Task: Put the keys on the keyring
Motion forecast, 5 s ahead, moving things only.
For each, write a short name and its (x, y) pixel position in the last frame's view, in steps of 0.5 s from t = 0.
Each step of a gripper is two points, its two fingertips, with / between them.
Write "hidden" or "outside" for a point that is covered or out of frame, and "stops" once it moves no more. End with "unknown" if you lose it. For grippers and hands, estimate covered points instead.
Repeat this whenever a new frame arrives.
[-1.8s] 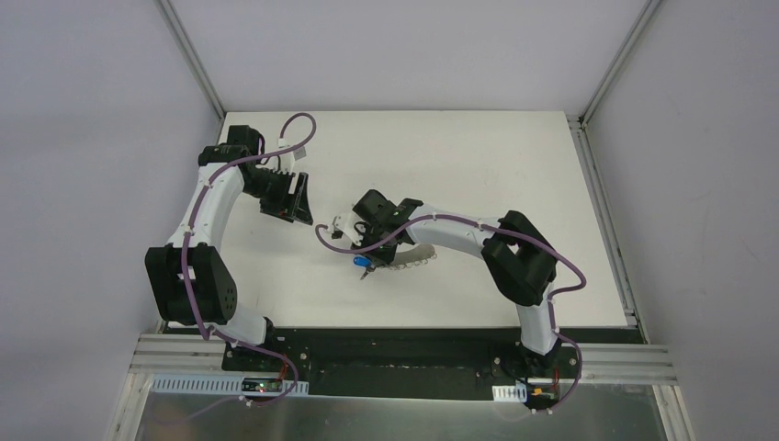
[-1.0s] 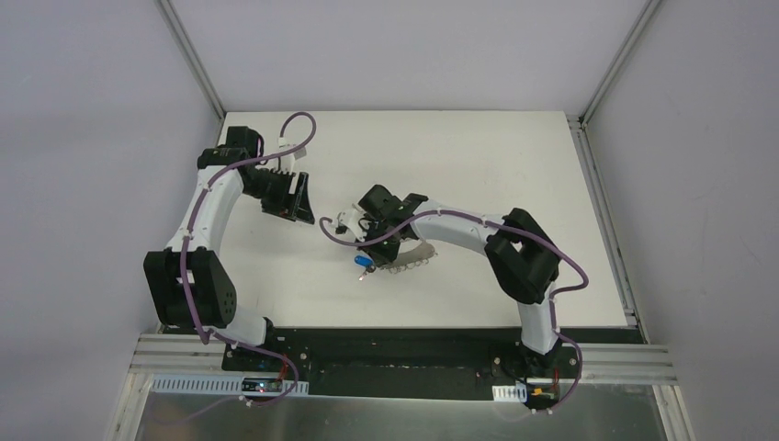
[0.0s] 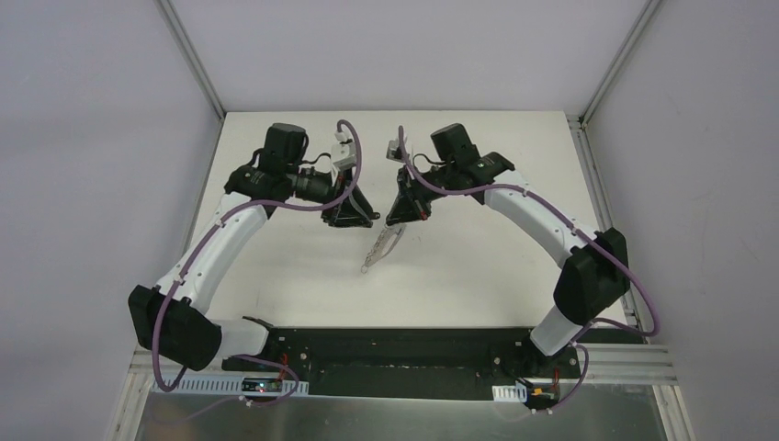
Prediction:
metal keyring holder with rings: (385, 246) (390, 242) (395, 237) (398, 235) (394, 236) (394, 232) (400, 239) (406, 229) stops
robot's left gripper: (373, 207)/(374, 220) (392, 213)/(391, 224) (392, 213)/(391, 222) (394, 204)/(393, 214) (396, 202)/(396, 211) (399, 207)/(399, 209) (402, 213)/(402, 214) (410, 201)/(410, 202) (410, 203)/(410, 204) stops
robot's right gripper: (387, 223)/(387, 222) (393, 207)/(393, 206) (396, 208)/(396, 208) (396, 208)/(396, 208) (395, 205)/(395, 205) (396, 203)/(396, 203) (407, 199)/(407, 193) (413, 210)/(414, 202) (411, 210)/(411, 208) (411, 210)/(411, 210) (410, 217)/(412, 210)

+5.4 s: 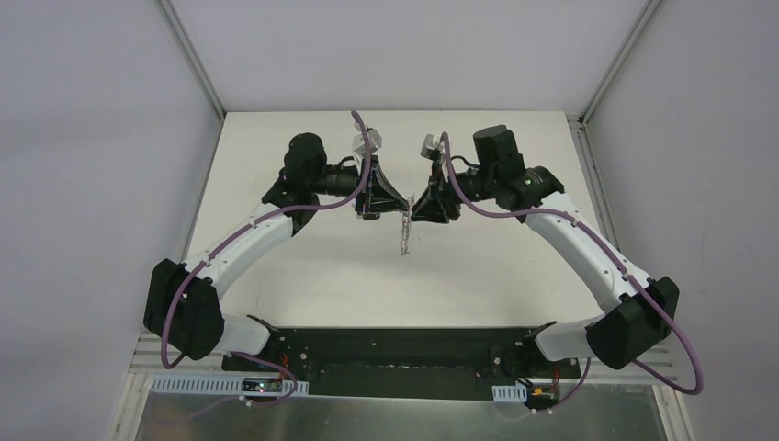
metal keyring holder with rings: (407, 227) (404, 229) (405, 228) (405, 229) (405, 233) (404, 235) (401, 237) (397, 240) (406, 232) (409, 228) (410, 225)
robot's right gripper: (411, 218)/(413, 212) (414, 216)/(415, 211) (412, 212)/(413, 207) (410, 211)/(412, 204) (410, 207)/(411, 202) (410, 206)/(410, 205) (405, 211)/(406, 211) (405, 214)/(405, 214) (408, 209)/(408, 206) (426, 196)/(429, 188) (423, 195)/(425, 187)

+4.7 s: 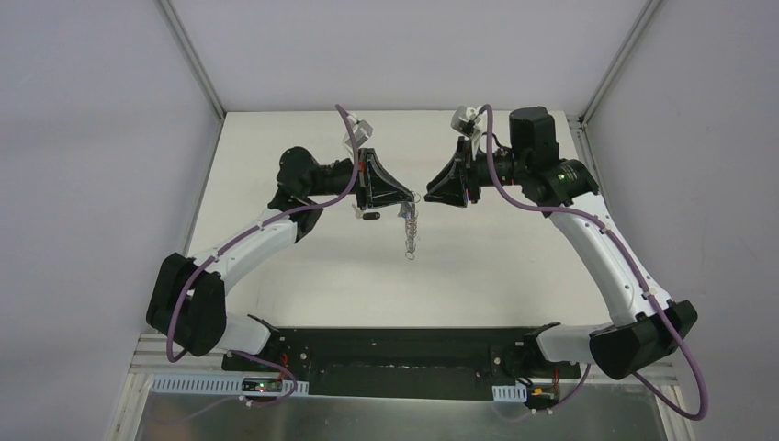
metal keyring holder with rings: (410, 227) (410, 224) (416, 225) (412, 234) (426, 252) (433, 258) (433, 249) (431, 247) (435, 254) stops
robot's left gripper: (414, 192)/(414, 193) (414, 189)/(414, 190) (414, 189)/(414, 190) (409, 200)/(411, 206) (388, 200)/(395, 218) (353, 187)/(378, 207) (352, 201)/(374, 208) (357, 206)/(372, 208) (360, 213)/(369, 214) stops
robot's right gripper: (425, 197)/(427, 189) (421, 197)/(423, 190) (416, 199)/(416, 197) (415, 209)/(415, 209) (429, 228)/(429, 228) (438, 233)/(438, 233) (440, 231)/(440, 231) (440, 234)/(440, 234) stops

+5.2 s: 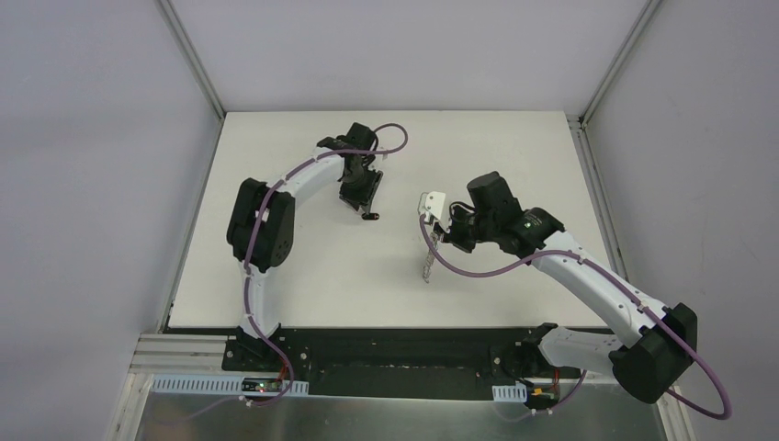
key with black tag: (368, 214) (367, 214) (365, 214) (368, 219) (378, 231) (384, 241) stops
robot's left gripper: (358, 207)/(368, 211) (357, 206)/(368, 212) (358, 208)/(363, 211) (362, 214)/(363, 214) (375, 224)/(376, 225) (382, 223)/(383, 224) (390, 235)/(394, 239) stops

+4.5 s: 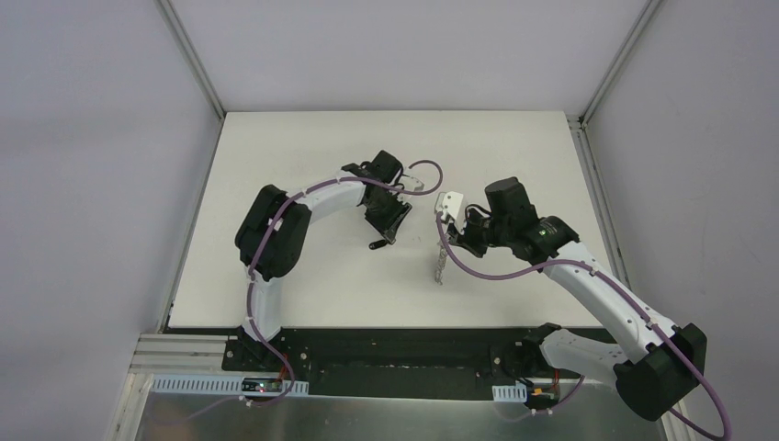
robot's left gripper: (385, 232)/(392, 239) (386, 234)/(391, 239) (382, 235)/(389, 243) (381, 237)/(388, 246) (383, 240)/(388, 247) (385, 242)/(387, 245) (390, 244)/(390, 245) stops

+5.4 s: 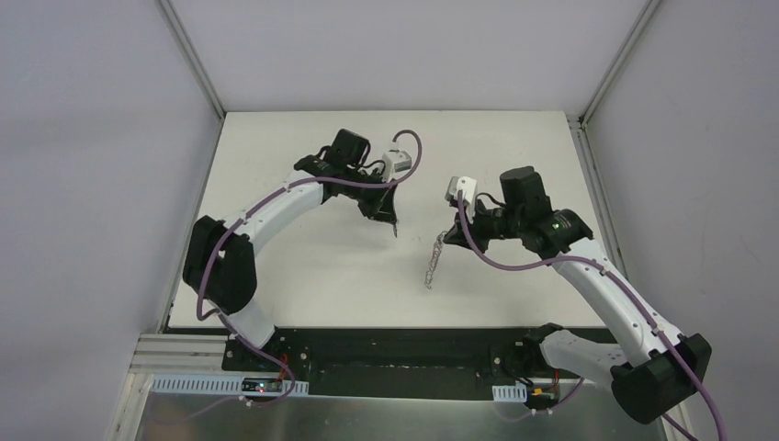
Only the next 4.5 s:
metal keyring holder with rings: (435, 261) (418, 256) (411, 261) (408, 267) (404, 271) (403, 272) (406, 277) (408, 271) (409, 260) (415, 249)
key with black tag: (396, 229) (400, 227) (400, 233) (399, 241) (397, 250) (396, 254) (395, 257) (393, 257) (393, 247) (394, 240)
robot's left gripper: (397, 220)/(398, 221) (406, 213)/(406, 214) (403, 231)/(403, 232) (403, 230)/(403, 232) (402, 238)/(402, 240) (401, 242)/(401, 244) (398, 248)/(397, 249) (398, 249)/(397, 250) (400, 241)/(399, 243) (402, 229)/(401, 233)
robot's right gripper: (445, 240)/(445, 240) (427, 234)/(427, 233) (416, 235)/(416, 235) (410, 247)/(410, 247) (406, 250)/(405, 250) (405, 251)/(405, 250) (405, 252)/(405, 252) (403, 247)/(403, 247) (405, 239)/(405, 239) (406, 223)/(406, 223)

